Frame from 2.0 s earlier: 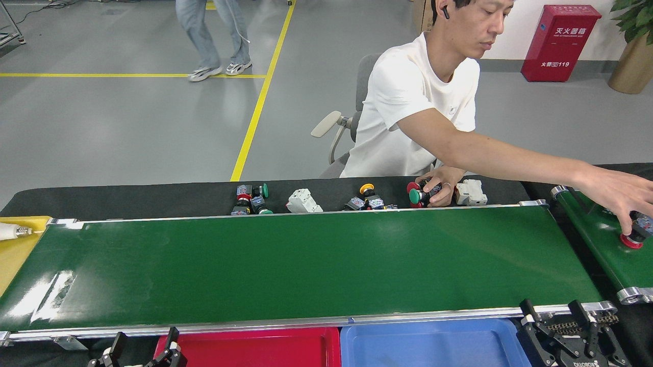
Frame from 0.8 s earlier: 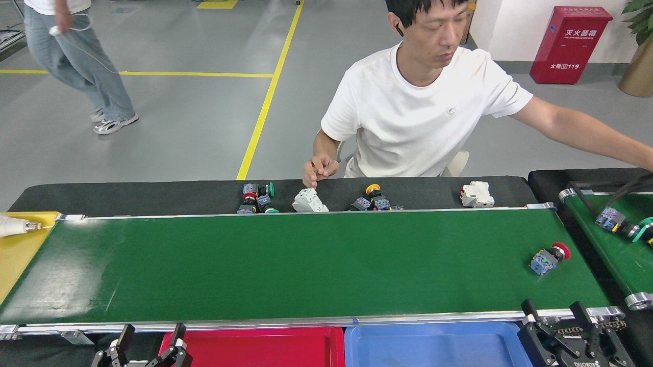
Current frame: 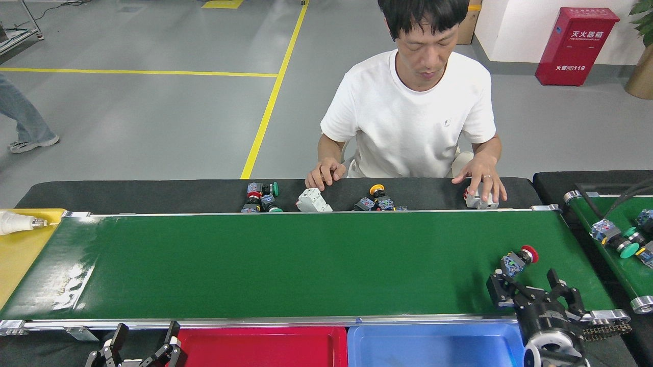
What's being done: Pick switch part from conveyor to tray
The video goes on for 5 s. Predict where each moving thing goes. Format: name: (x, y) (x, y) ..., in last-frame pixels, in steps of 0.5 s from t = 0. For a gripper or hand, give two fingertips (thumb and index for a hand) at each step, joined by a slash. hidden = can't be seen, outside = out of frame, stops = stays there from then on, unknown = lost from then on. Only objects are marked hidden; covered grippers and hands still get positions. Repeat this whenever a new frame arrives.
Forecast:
red push-button switch: (518, 260) (494, 258) (459, 255) (347, 303) hidden hidden hidden hidden hidden hidden hidden
green push-button switch: (613, 238) (572, 252) (540, 248) (522, 251) (500, 252) (480, 252) (451, 251) (433, 250) (415, 246) (393, 247) (367, 247)
green push-button switch: (643, 249) (624, 250) (565, 262) (546, 267) (523, 268) (501, 269) (471, 267) (456, 266) (441, 264) (406, 274) (331, 337)
red push-button switch: (647, 223) (637, 229) (613, 226) (600, 233) (565, 232) (544, 233) (516, 230) (501, 233) (485, 235) (463, 235) (438, 234)
red push-button switch: hidden hidden (640, 234) (633, 238) (613, 240) (571, 254) (539, 252) (523, 255) (505, 257) (482, 257) (456, 256)
green push-button switch: hidden hidden hidden (652, 238) (639, 245) (620, 245) (559, 254) (543, 257) (526, 260) (502, 260) (476, 259)
white circuit breaker: (482, 197) (474, 197) (474, 194) (554, 154) hidden (652, 241) (634, 238) (613, 244) (581, 252) (537, 261) (507, 260)
yellow push-button switch: (382, 199) (384, 199) (406, 201) (410, 198) (411, 195) (417, 188) (556, 166) hidden (652, 226) (639, 222) (617, 220)
red push-button switch: (362, 206) (366, 206) (389, 204) (393, 203) (394, 202) (401, 197) (547, 180) (650, 218) (652, 244) (643, 251) (613, 252)
red push-button switch with yellow ring: (396, 209) (398, 209) (416, 205) (418, 204) (419, 204) (425, 193) (568, 163) hidden hidden (652, 236) (638, 234)
human hand (as seen in image) on the left: (338, 176)/(330, 185) (402, 201)/(391, 210) (414, 194)/(406, 207) (418, 195)/(409, 208) (419, 192)/(409, 208) (431, 181)/(418, 198) (535, 186)/(560, 174) (587, 207)/(595, 204) (481, 192)/(486, 205) (316, 190)/(292, 197) (287, 200)/(270, 206)
human hand (as seen in image) on the right: (454, 181)/(470, 195) (453, 194)/(467, 203) (458, 189)/(480, 196) (535, 142)/(566, 149) (637, 190)/(646, 200) (447, 181)/(447, 188) (442, 181)/(442, 190) (449, 185)/(449, 193) (455, 189)/(454, 198) (379, 172)/(378, 183) (319, 180)/(322, 188)
robot's left gripper: (129, 326)/(177, 325) (132, 327)/(179, 326) (131, 329)/(178, 328) (130, 331)/(177, 329) (130, 331)/(178, 330) (130, 333)/(178, 332) (115, 339)/(164, 336) (119, 338)/(168, 336) (112, 329)/(162, 329) (113, 330)/(163, 330) (189, 281)/(233, 296)
robot's right gripper: (551, 273)/(505, 265) (499, 257)/(477, 254) (461, 254)/(458, 254) (345, 306)/(339, 312) (326, 324)/(300, 361) (455, 238)/(417, 244) (525, 309)/(478, 311) (488, 282)/(445, 283) (445, 264)/(441, 265) (413, 269)/(410, 270) (347, 333)/outside

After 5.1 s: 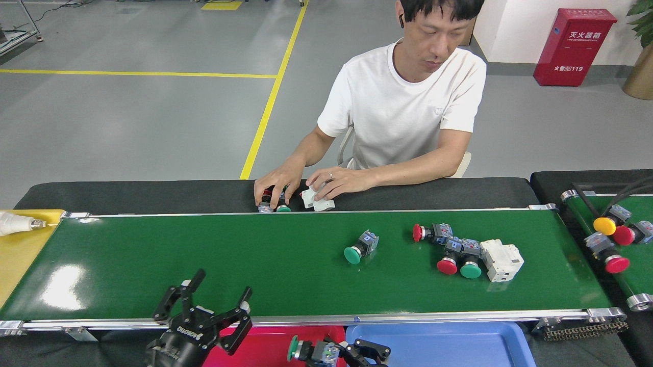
green push-button switch: (361, 247) (331, 247) (301, 248) (274, 248) (242, 254) (196, 350) (201, 365) (201, 366) hidden hidden hidden
red push-button switch: (433, 233) (402, 232) (374, 232) (348, 232) (342, 233) (329, 233) (304, 235) (278, 236) (254, 237) (228, 240) (196, 245)
red push-button switch: (450, 256) (420, 254) (389, 253) (362, 254) (354, 256) (339, 257) (313, 258) (287, 260) (261, 261) (234, 263) (207, 264)
green push-button switch: (470, 259) (439, 257) (408, 255) (382, 255) (374, 258) (358, 257) (332, 258) (305, 260) (280, 261) (254, 263) (226, 263)
white circuit breaker: (501, 260) (469, 258) (438, 255) (412, 255) (404, 259) (389, 255) (419, 271) (482, 321) (492, 351) (486, 351) (475, 347)
white circuit breaker: (317, 199) (410, 176) (411, 181) (410, 184) (427, 185) (434, 187) (453, 177) (509, 188) (563, 243) (544, 248) (510, 243)
yellow push-button switch: (612, 219) (592, 219) (560, 221) (527, 225) (525, 237) (513, 240) (489, 239) (463, 238) (438, 238) (413, 238) (380, 237)
red push-button switch: (606, 252) (544, 264) (512, 261) (487, 261) (481, 271) (468, 274) (441, 275) (414, 274) (389, 274) (362, 274) (329, 275)
red push-button switch with yellow ring: (635, 233) (610, 235) (569, 244) (539, 255) (535, 266) (523, 270) (497, 270) (470, 269) (444, 269) (417, 268) (384, 266)
red push-button switch: (265, 204) (346, 170) (455, 211) (490, 229) (487, 239) (476, 242) (451, 242) (426, 242) (402, 242) (376, 241) (344, 241)
green push-button switch: (271, 194) (352, 159) (447, 173) (484, 188) (555, 214) (554, 255) (529, 255) (502, 253) (477, 252) (449, 250) (416, 248)
green push-button switch with yellow ring: (282, 203) (339, 165) (425, 181) (456, 198) (522, 215) (578, 220) (564, 245) (531, 246) (506, 245) (479, 244) (446, 240)
human hand (as seen in image) on the left: (287, 202)/(273, 208) (344, 162)/(337, 176) (425, 177)/(434, 190) (461, 199)/(482, 211) (514, 227)/(530, 228) (569, 230)/(584, 233) (546, 211)/(560, 219) (445, 163)/(446, 177) (385, 180)/(385, 190) (370, 181)/(373, 191) (358, 182)/(360, 191)
human hand (as seen in image) on the right: (308, 182)/(311, 190) (418, 164)/(413, 177) (418, 178)/(413, 187) (418, 181)/(412, 190) (436, 182)/(430, 193) (444, 183)/(439, 194) (460, 172)/(459, 184) (506, 176)/(521, 192) (519, 214)/(544, 226) (386, 166)/(373, 173) outside
robot's left gripper: (210, 271)/(253, 289) (247, 266)/(284, 287) (272, 249)/(306, 271) (275, 241)/(282, 245) (255, 245)/(260, 247) (194, 352)/(206, 356) (162, 355)/(207, 364) (109, 348)/(159, 342) (179, 287)/(223, 296) (212, 278)/(251, 290) (207, 259)/(246, 269)
robot's right gripper: (336, 337)/outside (369, 302)/(338, 325) (504, 290)/(461, 289) (484, 281)/(442, 285) (434, 264)/(395, 270) (395, 250)/(386, 251) (412, 263)/(402, 268) (497, 311)/(486, 319) (512, 321)/(482, 337) (501, 240)/(467, 245) (460, 269)/(420, 273)

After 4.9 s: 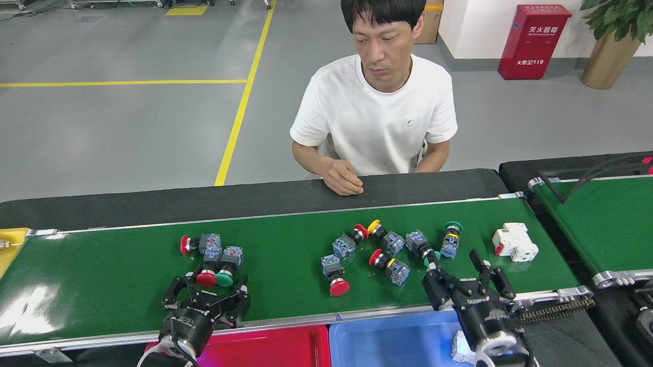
red push-button switch: (201, 245) (176, 245) (164, 243) (149, 241) (123, 245) (99, 246) (72, 251) (49, 253) (39, 247) (65, 229) (183, 208)
red push-button switch: (209, 267) (200, 257) (192, 276) (172, 359) (176, 362) (178, 363) (176, 364) (174, 364) (181, 360) (185, 357) (179, 359)
green push-button switch: (229, 266) (218, 256) (212, 276) (199, 358) (222, 354) (231, 354) (228, 355) (228, 355) (234, 351) stops
white circuit breaker: (475, 348) (476, 345) (481, 349) (486, 352) (485, 351) (485, 350) (480, 348) (479, 348) (485, 350) stops
white circuit breaker: (515, 243) (491, 244) (481, 248) (465, 252) (440, 253) (416, 255) (390, 254) (366, 256) (348, 256) (332, 250) (367, 272)
yellow push-button switch: (386, 236) (362, 238) (350, 241) (333, 242) (308, 244) (285, 246) (259, 248) (235, 250) (218, 248) (203, 246) (177, 249)
red push-button switch: (335, 275) (309, 277) (293, 278) (274, 279) (247, 282) (221, 284) (194, 284) (169, 277) (154, 274) (164, 310) (200, 352)
red push-button switch with yellow ring: (390, 266) (364, 268) (348, 270) (333, 280) (308, 341) (292, 347) (288, 347) (287, 346) (293, 344) stops
red push-button switch: (349, 241) (325, 243) (312, 245) (295, 245) (270, 247) (246, 250) (221, 252) (197, 252) (188, 249) (175, 245) (150, 248)
green push-button switch: (421, 248) (399, 249) (386, 252) (368, 254) (343, 256) (318, 258) (292, 260) (268, 262) (249, 261) (231, 260) (206, 263)
green push-button switch with yellow ring: (451, 240) (427, 240) (415, 245) (399, 248) (374, 249) (350, 250) (325, 251) (301, 253) (284, 253) (266, 253) (242, 255)
human hand (as seen in image) on the left: (359, 181)/(361, 191) (357, 182)/(359, 191) (365, 183)/(366, 191) (372, 183)/(373, 192) (369, 183)/(370, 191) (369, 182)/(371, 190) (367, 180)/(368, 187) (355, 180)/(355, 187) (90, 214)/(56, 216) (75, 221)/(65, 227) (194, 204)/(185, 209)
robot's left gripper: (207, 265)/(247, 276) (210, 251)/(220, 253) (199, 276)/(204, 277) (174, 361)/outside (138, 361)/outside (73, 362)/(126, 356) (140, 309)/(185, 316) (149, 267)/(189, 271) (163, 265)/(165, 265) (169, 300)/(171, 301) (185, 344)/(227, 366)
robot's right gripper: (470, 260)/(430, 262) (424, 272)/(385, 280) (361, 273)/(336, 281) (332, 270)/(331, 271) (321, 333)/outside (340, 304)/(311, 337) (475, 266)/(436, 267) (454, 265)/(413, 272) (371, 254)/(333, 266) (337, 256)/(334, 258) (385, 283)/(382, 287)

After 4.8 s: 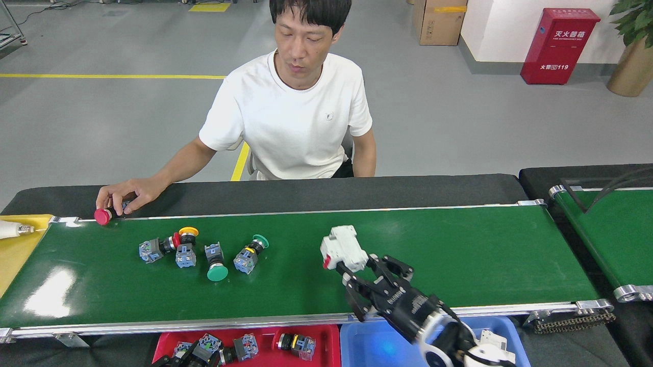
red push-button switch: (113, 211) (310, 202) (357, 203) (376, 202) stops
red push-button switch: (181, 358) (176, 360) (173, 361) (173, 361) (170, 362) stops
white circuit breaker: (490, 351) (488, 351) (487, 350) (486, 350) (481, 348) stops
white circuit breaker: (343, 249) (410, 313) (398, 361) (397, 361) (393, 360) stops
yellow push-button switch: (187, 248) (161, 251) (132, 253) (112, 253) (86, 249) (59, 243) (40, 242) (19, 247) hidden hidden hidden
red push-button switch: (202, 352) (195, 354) (192, 353) (192, 353) (189, 354) stops
red push-button switch: (159, 247) (133, 251) (105, 253) (83, 254) (55, 259) (25, 265) (7, 264) hidden hidden hidden hidden
green push-button switch: (215, 262) (189, 265) (161, 267) (136, 257) (108, 254) (93, 255) (118, 295) (182, 344) hidden hidden hidden
green push-button switch with yellow ring: (251, 254) (225, 257) (198, 259) (175, 260) (155, 255) (138, 247) (123, 246) (103, 247) (75, 251) (52, 253) (29, 254)
human hand (as seen in image) on the left: (128, 211)/(117, 213) (314, 191)/(306, 200) (342, 195)/(340, 207) (338, 196)/(338, 206) (331, 195)/(331, 204) (326, 193)/(327, 201) (321, 177)/(322, 187) (155, 181)/(144, 190) (13, 231)/(8, 222) (0, 249)/(0, 235) outside
robot's left gripper: (196, 345)/(224, 360) (124, 347)/(172, 352) (75, 337)/(126, 332) (97, 280)/(143, 277) (93, 261)/(137, 256) (102, 249)/(103, 249) (105, 294)/(107, 294) (191, 341)/(212, 353) (168, 341)/(209, 363) (50, 364)/(103, 359) (48, 365)/(99, 356)
robot's right gripper: (351, 257)/(347, 259) (424, 320)/(416, 330) (427, 326)/(407, 352) (453, 267)/(427, 280) (502, 263)/(466, 261) (500, 306)/(460, 310) (499, 308)/(460, 311) (503, 309)/(459, 313) (515, 305)/(470, 306) (525, 304)/(478, 308) (528, 302)/(482, 306)

